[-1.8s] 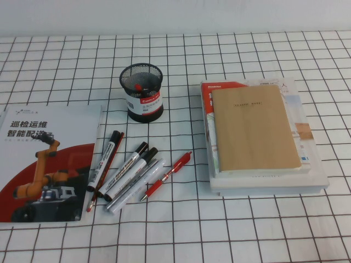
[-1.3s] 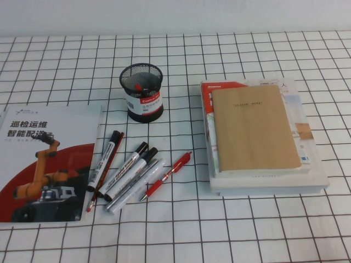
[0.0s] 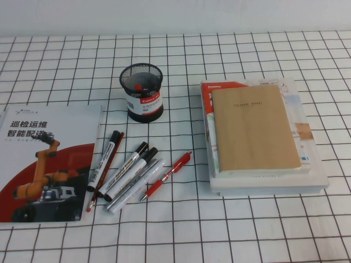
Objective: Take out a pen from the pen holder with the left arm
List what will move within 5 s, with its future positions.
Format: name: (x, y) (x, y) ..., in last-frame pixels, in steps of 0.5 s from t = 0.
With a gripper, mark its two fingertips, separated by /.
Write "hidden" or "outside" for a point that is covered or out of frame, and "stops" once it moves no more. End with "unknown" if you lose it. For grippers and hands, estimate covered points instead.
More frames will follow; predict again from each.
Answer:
black robot gripper: outside outside (28, 140)/(33, 142) (94, 100)/(101, 103) (114, 81)/(129, 85) (121, 83)/(145, 90) (123, 75)/(149, 81) (126, 71)/(151, 75) (126, 75)/(151, 79) (127, 75)/(150, 79) (129, 76)/(148, 79)

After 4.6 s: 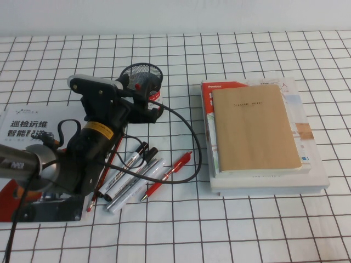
black mesh pen holder: (142, 92) (142, 92) (142, 92) (142, 92) (142, 92) (142, 92) (142, 92) (143, 92) (143, 92) (147, 92) (151, 92)
black robot gripper: (127, 75)/(150, 79) (130, 77)/(147, 79) (134, 78)/(147, 80) (138, 79)/(147, 81) (139, 78)/(150, 83) (137, 77)/(157, 84) (136, 74)/(162, 84) (136, 70)/(162, 78) (137, 73)/(157, 78) (139, 74)/(154, 79) (141, 76)/(151, 79)

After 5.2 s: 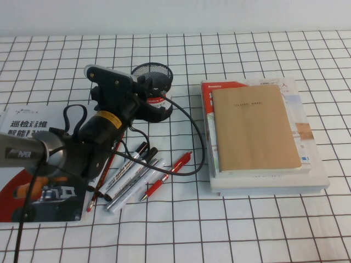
black pen with red cap: hidden (151, 81) (148, 64) (126, 56) (97, 86) (116, 138) (135, 173) (143, 180) (149, 178) (155, 178) (158, 178)
black robot gripper: (142, 77)/(150, 79) (141, 62)/(149, 65) (138, 44)/(147, 47) (115, 30)/(125, 33) (87, 57)/(96, 59) (114, 108)/(123, 110) (139, 144)/(148, 147) (152, 151)/(162, 154) (159, 148)/(170, 152) (162, 145)/(175, 151) (149, 124)/(163, 127)

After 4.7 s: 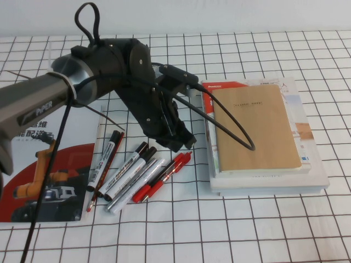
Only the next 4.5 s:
black robot gripper: (164, 144)/(177, 150) (135, 117)/(148, 120) (92, 126)/(98, 130) (70, 162)/(77, 166) outside outside outside (1, 243)/(5, 244) stops

